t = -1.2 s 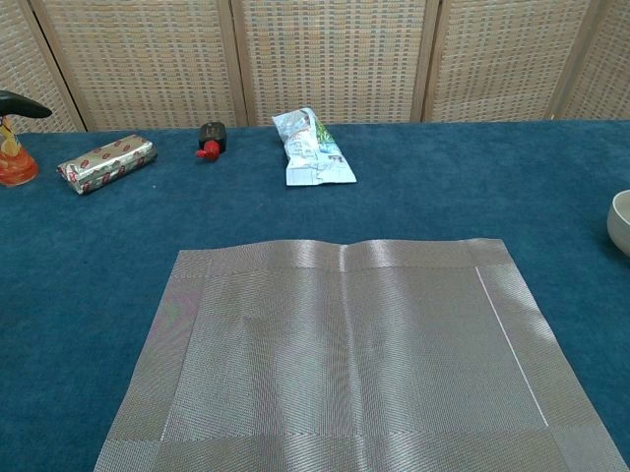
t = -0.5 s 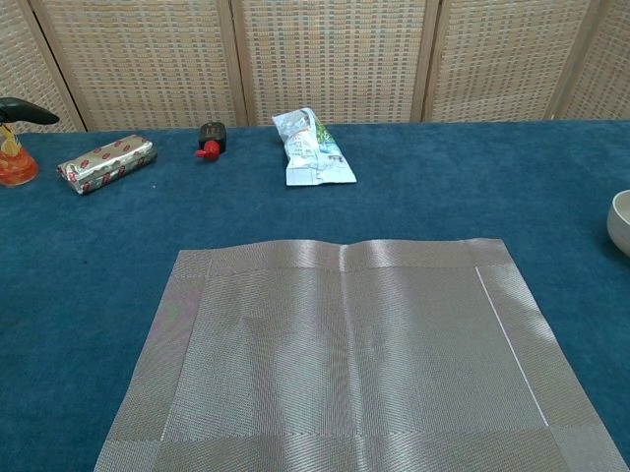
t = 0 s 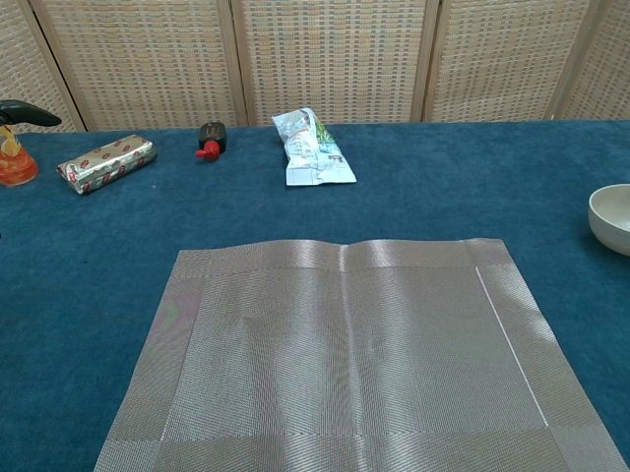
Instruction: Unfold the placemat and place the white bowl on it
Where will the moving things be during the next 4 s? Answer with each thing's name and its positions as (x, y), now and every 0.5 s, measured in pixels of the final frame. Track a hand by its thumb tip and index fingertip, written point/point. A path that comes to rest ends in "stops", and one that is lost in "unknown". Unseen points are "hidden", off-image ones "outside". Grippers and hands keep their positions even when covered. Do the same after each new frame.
white bowl: (628, 221) (624, 215) (576, 215) (467, 243) (419, 269) (413, 288) (414, 302) (418, 310) (420, 310)
left robot hand: (0, 236)/(61, 122) (0, 237)/(62, 122) (0, 237)/(62, 122) (0, 241)/(55, 126) (0, 242)/(50, 127) (0, 240)/(45, 124) (0, 236)/(42, 121) stops
right robot hand: outside outside (584, 260)/(609, 233) (476, 291)/(499, 263) (429, 319)/(451, 291) (422, 339)/(445, 312) (434, 360)/(440, 311) (483, 370)/(461, 274) (531, 361)/(504, 246)

